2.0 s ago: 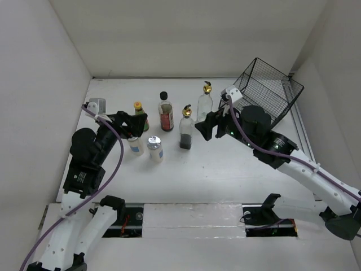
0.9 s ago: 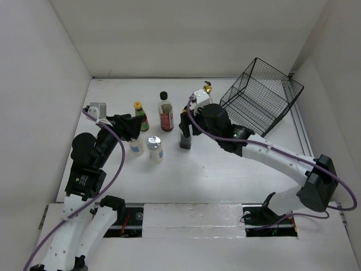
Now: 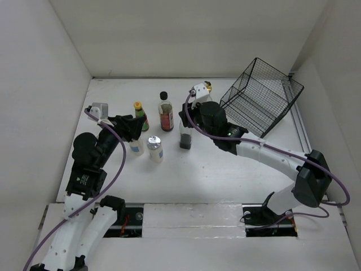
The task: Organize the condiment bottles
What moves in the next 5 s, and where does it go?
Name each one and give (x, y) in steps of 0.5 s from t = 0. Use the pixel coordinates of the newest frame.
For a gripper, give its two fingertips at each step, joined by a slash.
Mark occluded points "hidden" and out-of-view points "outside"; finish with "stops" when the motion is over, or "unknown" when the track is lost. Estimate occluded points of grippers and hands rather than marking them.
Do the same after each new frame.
gold-spout glass bottle with dark contents: (186, 129) (186, 129) (188, 128) (220, 71) (258, 50) (275, 50) (277, 54) (270, 66) (268, 71) (264, 73) (261, 77)
robot's right gripper: (180, 112)/(187, 109) (179, 111)/(187, 108) (182, 107)/(189, 103) (222, 31)/(231, 30) (267, 9)/(276, 12) (284, 15)/(293, 17) (282, 25)/(291, 27) (274, 41)/(282, 42) (272, 47)/(279, 49) (267, 49)/(274, 50) (263, 51)/(270, 52)

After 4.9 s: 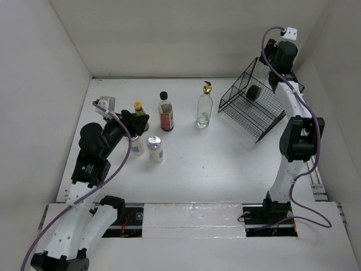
clear gold-spout glass bottle: (205, 107) (205, 107) (205, 107) (205, 107) (204, 106) (203, 106) (216, 97) (249, 72) (291, 56) (291, 64) (292, 64)
robot's right gripper: (264, 51)/(271, 52) (262, 38)/(278, 42) (236, 61)/(242, 61) (211, 87)/(224, 83) (199, 99)/(210, 94) (200, 90)/(206, 88) (199, 90)/(205, 88) (220, 67)/(227, 66) (305, 20)/(314, 22) (302, 33)/(311, 36) (307, 31)/(316, 34)

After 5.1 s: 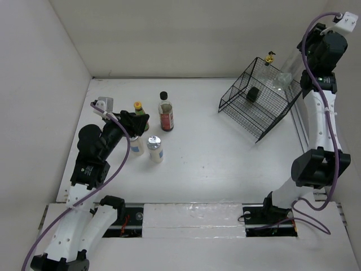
clear gold-spout glass bottle: (293, 64) (284, 71) (275, 84) (273, 88) stops
robot's left gripper: (135, 113)/(148, 114) (135, 113)/(148, 114) (135, 113)/(148, 114) (135, 113)/(148, 114) (135, 113)/(148, 114) (136, 113)/(148, 114) (136, 113)/(148, 114) (136, 113)/(148, 114) (135, 112)/(146, 113) (126, 114)/(138, 113) (127, 114)/(138, 113)
robot's right gripper: (308, 33)/(316, 36) (295, 43)/(303, 46) (285, 58)/(292, 62) (284, 66)/(291, 70) (283, 66)/(292, 71) (287, 50)/(303, 61) (293, 43)/(310, 54) (275, 43)/(275, 43) (205, 75)/(220, 70) (170, 107)/(182, 98) (159, 104)/(169, 96)

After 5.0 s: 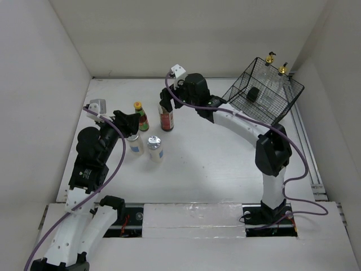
black-capped bottle with red label: (166, 113) (164, 114) (196, 96) (246, 82) (257, 78) (258, 75) (254, 79) (249, 88) stops
robot's left gripper: (127, 114)/(138, 113) (127, 114)/(139, 113) (128, 114)/(140, 113) (129, 114)/(140, 113) (129, 114)/(141, 113) (130, 114)/(141, 113) (130, 114)/(142, 113) (130, 114)/(142, 113) (129, 114)/(141, 113) (120, 115)/(133, 112) (105, 119)/(118, 111)
robot's right gripper: (160, 103)/(171, 95) (158, 101)/(163, 97) (190, 85)/(196, 83) (257, 54)/(265, 55) (263, 56)/(270, 57) (267, 47)/(275, 48) (260, 65)/(267, 66) (254, 72)/(261, 73) (253, 65)/(268, 68) (223, 59)/(225, 58) (147, 113)/(156, 104)

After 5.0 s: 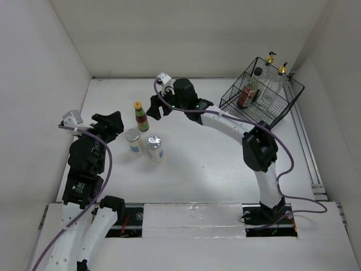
yellow-capped sauce bottle: (141, 117) (141, 117) (138, 117) (146, 118) (217, 85) (256, 88) (247, 93) (239, 94) (235, 100) (238, 99) (239, 99)
robot's left gripper: (105, 119)/(118, 111) (107, 119)/(120, 111) (108, 118)/(122, 112) (110, 118)/(124, 112) (121, 115)/(136, 112) (130, 118)/(145, 114) (132, 119)/(147, 116) (132, 119)/(147, 116) (132, 119)/(147, 116) (130, 118)/(146, 115) (120, 115)/(136, 110)
robot's right gripper: (147, 113)/(156, 104) (136, 110)/(145, 101) (133, 108)/(137, 104) (144, 104)/(149, 101) (237, 55)/(245, 55) (272, 69)/(280, 71) (251, 72)/(258, 73) (239, 77)/(246, 77) (233, 83)/(244, 84) (231, 70)/(245, 69) (165, 136)/(175, 122)

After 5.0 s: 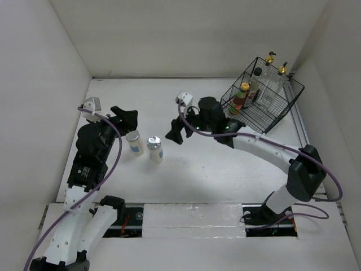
white shaker with silver lid: (155, 149) (155, 149) (155, 149) (155, 149) (168, 146) (239, 102) (272, 96) (272, 100) (267, 105) (265, 108) (265, 108)
robot's left gripper: (120, 115)/(136, 110) (119, 115)/(135, 110) (119, 115)/(135, 110) (119, 115)/(135, 110) (119, 115)/(135, 111) (125, 115)/(141, 112) (126, 116)/(142, 112) (128, 115)/(143, 112) (128, 115)/(144, 112) (128, 115)/(144, 112) (120, 116)/(139, 110)
robot's right gripper: (165, 136)/(175, 122) (153, 153)/(162, 138) (146, 148)/(155, 136) (146, 149)/(156, 135) (152, 146)/(161, 136) (243, 79)/(258, 80) (282, 80)/(296, 87) (278, 84)/(291, 90) (269, 92)/(282, 98) (265, 88)/(283, 97) (181, 106)/(191, 100)

